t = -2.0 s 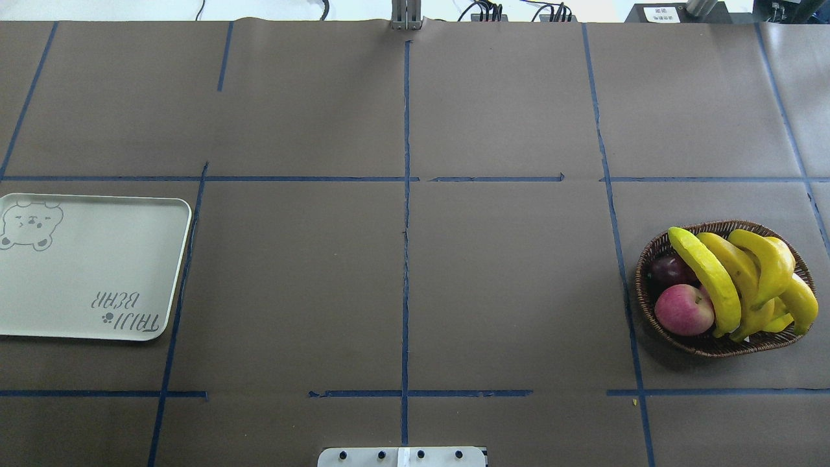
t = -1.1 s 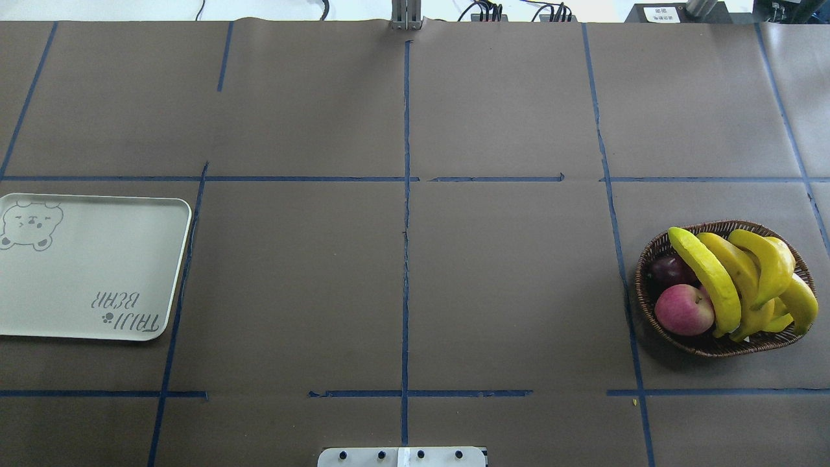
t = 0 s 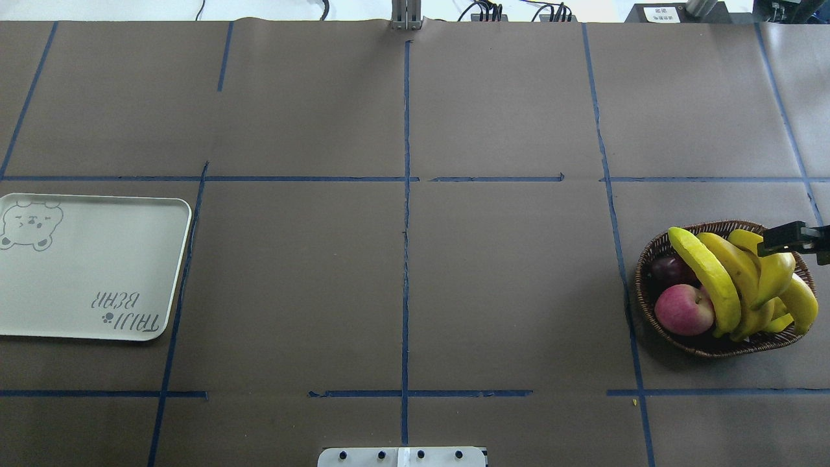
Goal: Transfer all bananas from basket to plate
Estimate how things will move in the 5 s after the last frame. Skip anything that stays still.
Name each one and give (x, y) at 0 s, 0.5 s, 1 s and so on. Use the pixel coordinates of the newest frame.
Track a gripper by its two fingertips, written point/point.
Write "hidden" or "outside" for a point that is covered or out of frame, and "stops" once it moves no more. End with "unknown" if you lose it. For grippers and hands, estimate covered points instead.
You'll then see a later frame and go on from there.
short curved yellow banana: (768, 263) (769, 266) (766, 262) (754, 245) (694, 229) (608, 214) (517, 208) (444, 218) (397, 247) (369, 272) (352, 288)
robot's left gripper: outside outside outside outside outside outside outside/(26, 173) (104, 198)/(152, 182) (192, 221)/(242, 186) (247, 238)/(296, 194) (292, 260)/(340, 219)
robot's right gripper: (759, 252)/(814, 259) (750, 264)/(800, 270) (754, 267)/(777, 270) (746, 252)/(766, 254) (688, 216)/(707, 216) (605, 203)/(623, 203) (501, 206)/(520, 209) (430, 213)/(450, 220) (385, 242)/(405, 249) (351, 274)/(371, 281) (334, 296)/(355, 301)

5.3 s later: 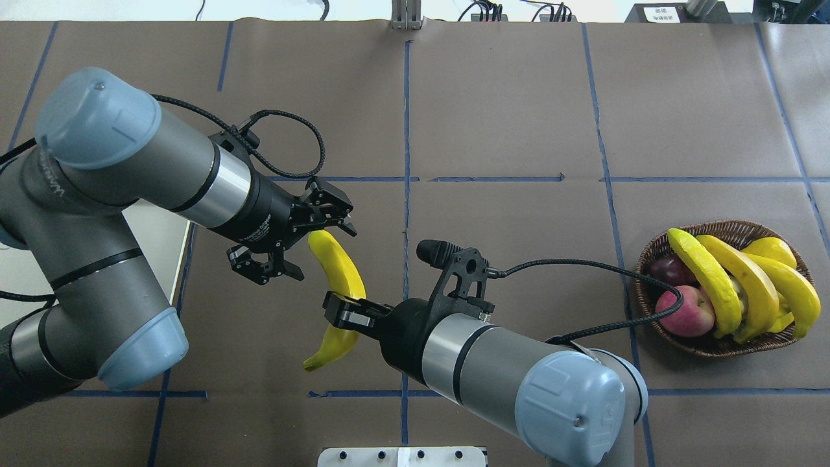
short curved yellow banana: (341, 298) (341, 300) (336, 300) (315, 288) (272, 266) (139, 257) (47, 254) (20, 253) (6, 256) stops
robot's left gripper: (301, 271)/(349, 231) (318, 275)/(354, 247) (330, 269)/(346, 256) (311, 256)/(327, 243) (246, 224)/(261, 211) (130, 221)/(148, 213) (42, 217)/(61, 211) (16, 222)/(33, 217) (0, 233)/(17, 229) outside/(5, 217) outside
robot's right gripper: (327, 298)/(349, 303) (326, 299)/(348, 304) (318, 298)/(352, 305) (339, 287)/(394, 298) (420, 242)/(473, 254) (541, 237)/(592, 234) (668, 229)/(713, 216) (700, 229)/(744, 213) (699, 228)/(743, 213) stops

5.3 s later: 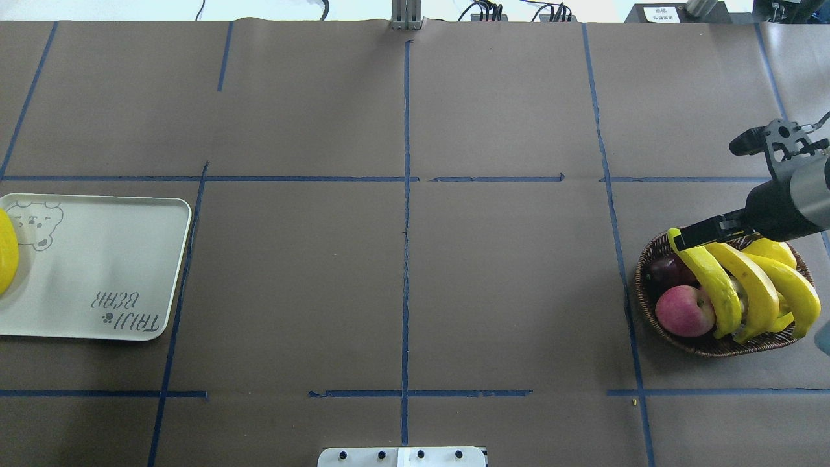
long bright yellow banana: (709, 279) (709, 279) (709, 279) (707, 279) (704, 276) (687, 258) (636, 231) (548, 223) (469, 230) (395, 248) (367, 258)
robot's left gripper: outside outside outside outside outside outside (21, 198)/(51, 195) (131, 195)/(163, 180) (259, 210)/(291, 179) (323, 224)/(356, 188) (337, 236)/(371, 201)
robot's right gripper: (678, 246)/(725, 235) (686, 287)/(729, 274) (692, 297)/(729, 285) (700, 296)/(722, 289) (700, 293)/(718, 287) (681, 273)/(699, 268) (618, 239)/(635, 238) (538, 232)/(553, 235) (461, 242)/(476, 245) (380, 263)/(397, 266) (352, 268)/(371, 271)

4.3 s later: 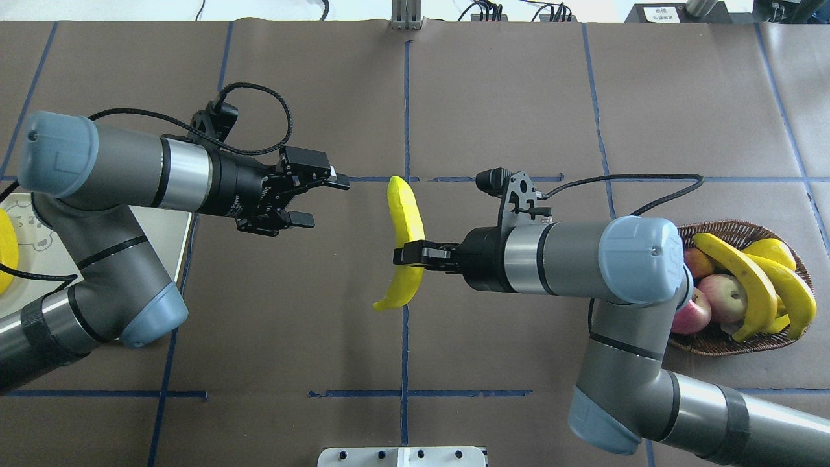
long bright yellow banana: (406, 244) (372, 255) (364, 260) (360, 265) (355, 270) (350, 276) (350, 276) (350, 277) (345, 278) (311, 278) (212, 279)
robot's left gripper: (310, 219)/(342, 185) (335, 233)/(369, 198) (338, 237)/(372, 202) (339, 238)/(373, 203) (344, 239)/(375, 208) (347, 238)/(371, 215) (348, 240)/(372, 216) (352, 239)/(370, 221) (353, 239)/(365, 226) (317, 238)/(330, 225) (214, 231)/(226, 218)
robot's right gripper: (399, 256)/(416, 259) (358, 268)/(377, 271) (349, 271)/(368, 273) (343, 280)/(363, 282) (336, 285)/(356, 288) (336, 286)/(356, 288) (336, 286)/(356, 288) (336, 286)/(356, 288) (331, 281)/(361, 284) (357, 269)/(412, 278) (450, 224)/(503, 237)

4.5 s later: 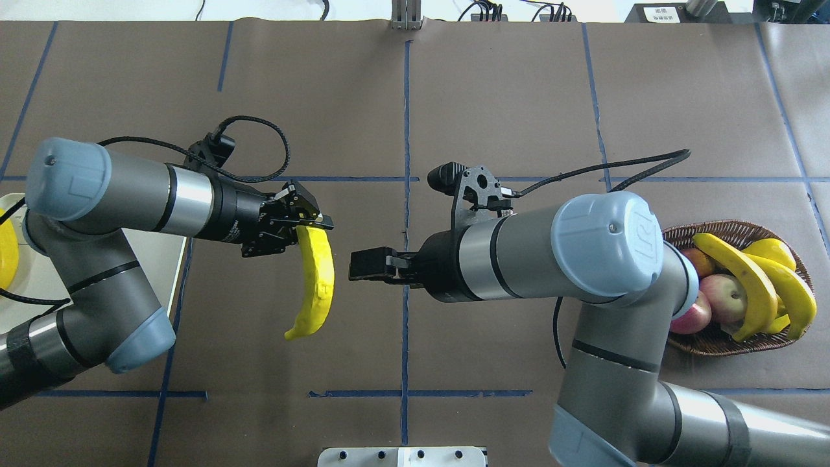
long bright yellow banana: (315, 278) (216, 279) (117, 281) (53, 278) (29, 270) (33, 261) (37, 252) (40, 245) stops
robot's left gripper: (321, 238)/(334, 225) (220, 231)/(231, 218) (124, 238)/(136, 225) (44, 251)/(60, 241) (19, 233)/(35, 223) outside/(28, 193) outside/(32, 165) (34, 199)/(76, 176) (42, 203)/(84, 180) stops
robot's right gripper: (353, 271)/(409, 279) (446, 225)/(499, 238) (526, 224)/(581, 228) (610, 244)/(665, 235) (620, 247)/(675, 236) (620, 246)/(675, 235) (632, 248)/(687, 236) (689, 271)/(744, 253) (733, 293)/(779, 274) (783, 297)/(819, 276) (797, 298)/outside

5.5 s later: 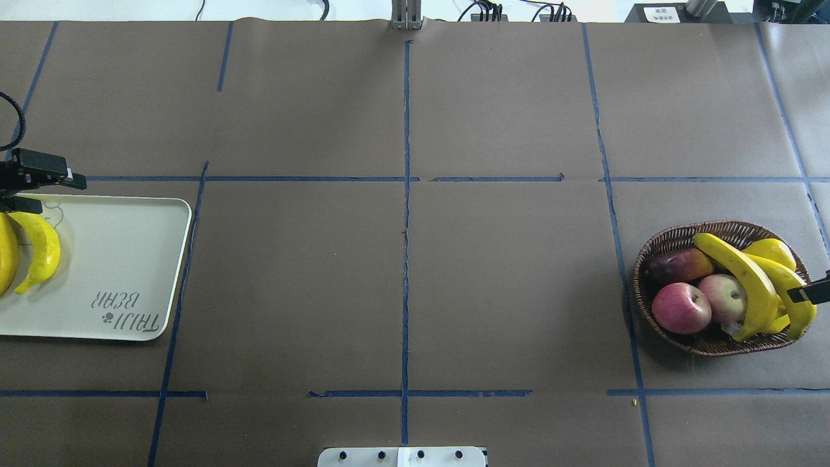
large yellow banana: (787, 287) (785, 287) (782, 285) (777, 280) (778, 262) (791, 222) (729, 183) (631, 165) (548, 171) (444, 205) (387, 228)
robot's left gripper: (41, 207)/(83, 184) (41, 207)/(83, 185) (41, 207)/(82, 185) (41, 208)/(83, 186) (41, 208)/(83, 186) (43, 209)/(85, 187) (64, 212)/(104, 192) (123, 207)/(160, 184) (187, 202)/(221, 170) (242, 205)/(275, 164) (294, 200)/(324, 153)
robot's right gripper: (791, 296)/(826, 278) (780, 305)/(814, 286) (776, 310)/(803, 295) (774, 304)/(788, 296) (775, 291)/(789, 282) (801, 254)/(815, 245) (753, 210)/(767, 204) (631, 192)/(646, 190) (511, 205)/(529, 205) (423, 239)/(443, 239) (364, 268)/(386, 267)

